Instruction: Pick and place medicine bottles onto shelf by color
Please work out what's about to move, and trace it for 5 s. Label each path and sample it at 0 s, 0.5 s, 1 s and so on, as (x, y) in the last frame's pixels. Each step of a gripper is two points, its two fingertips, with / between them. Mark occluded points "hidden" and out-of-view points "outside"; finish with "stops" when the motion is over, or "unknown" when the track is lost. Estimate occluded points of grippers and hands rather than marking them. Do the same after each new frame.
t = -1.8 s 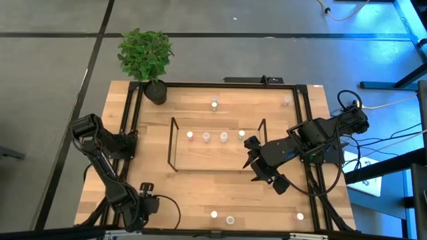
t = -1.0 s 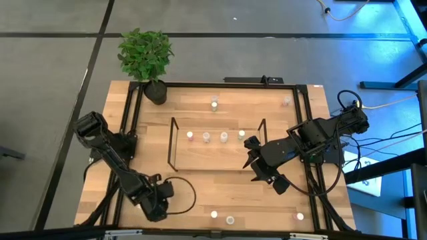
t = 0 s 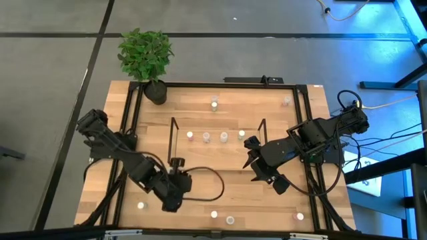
robot's left gripper: (188, 183)/(187, 190) (199, 166)/(198, 173) (203, 157)/(202, 163) (204, 155)/(203, 161) (209, 154)/(208, 161) (217, 151)/(216, 157) (221, 153)/(220, 159) (225, 151)/(224, 157) stops
robot's right gripper: (252, 181)/(244, 169) (251, 181)/(243, 169) (244, 164)/(241, 150) (257, 147)/(256, 133) stops

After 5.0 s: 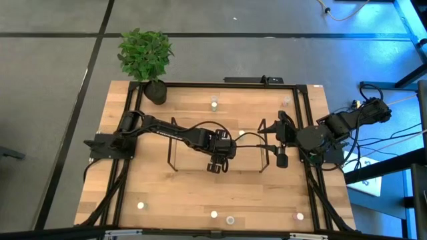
robot's left gripper: (225, 150)/(224, 157) (226, 149)/(224, 158) (229, 147)/(226, 160) (228, 147)/(225, 161) (213, 151)/(211, 166) (214, 155)/(212, 169) (218, 155)/(216, 169) (218, 155)/(216, 168) (221, 163)/(217, 177) (225, 160)/(222, 174) (226, 154)/(223, 168)

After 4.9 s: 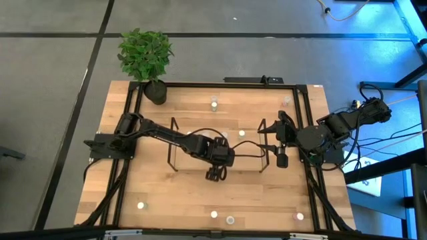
robot's left gripper: (226, 155)/(223, 169) (220, 156)/(218, 169) (207, 159)/(206, 173) (192, 171)/(191, 186) (178, 179)/(179, 195) (175, 178)/(176, 195) (175, 177)/(177, 193) (173, 180)/(174, 196) (155, 185)/(159, 201) (151, 186)/(154, 203) (151, 185)/(154, 203)
robot's right gripper: (257, 145)/(258, 133) (257, 146)/(258, 133) (257, 146)/(258, 133) (257, 146)/(258, 133) (257, 146)/(258, 133) (260, 163)/(256, 150) (250, 186)/(245, 173) (243, 199)/(237, 187) (241, 200)/(236, 189) (239, 202)/(234, 190) (230, 198)/(226, 185)

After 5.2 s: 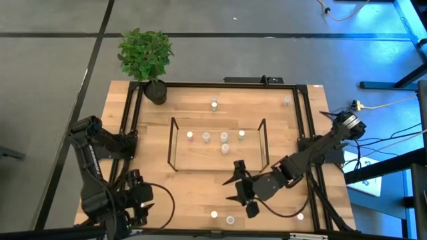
robot's left gripper: (151, 186)/(154, 203) (151, 186)/(154, 203) (152, 186)/(153, 204) (153, 187)/(153, 205) (159, 199)/(156, 217) stops
robot's right gripper: (226, 199)/(223, 186) (214, 215)/(210, 203) (214, 220)/(211, 208) (215, 219)/(212, 207) (215, 221)/(211, 210) (214, 222)/(211, 211) (215, 221)/(211, 210) (213, 219)/(210, 208) (213, 218)/(210, 210) (210, 217)/(208, 211) (204, 205)/(203, 200)

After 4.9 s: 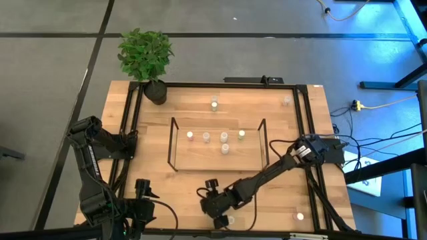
robot's left gripper: (159, 199)/(156, 217) (159, 199)/(156, 217) (159, 199)/(156, 217) (160, 197)/(157, 216) (162, 190)/(161, 208) stops
robot's right gripper: (205, 208)/(204, 203) (196, 190)/(195, 184) (188, 160)/(188, 154) (186, 156)/(186, 151) (187, 154)/(187, 148) (188, 153)/(188, 148) (186, 154)/(186, 149) (187, 153)/(187, 148) stops

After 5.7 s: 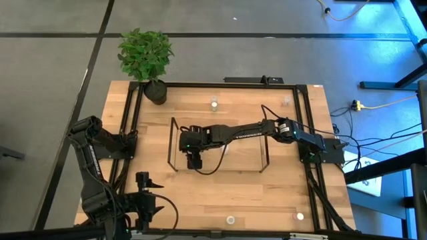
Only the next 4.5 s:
robot's left gripper: (163, 188)/(164, 206) (163, 188)/(164, 206) (161, 188)/(161, 207) (149, 190)/(151, 209) (141, 195)/(142, 212) (138, 203)/(138, 219) (139, 198)/(140, 213) (141, 197)/(142, 213) stops
robot's right gripper: (186, 155)/(187, 145) (183, 153)/(183, 143) (185, 158)/(184, 146) (193, 169)/(190, 156) (199, 180)/(196, 167) (197, 184)/(194, 171) (201, 194)/(196, 182) stops

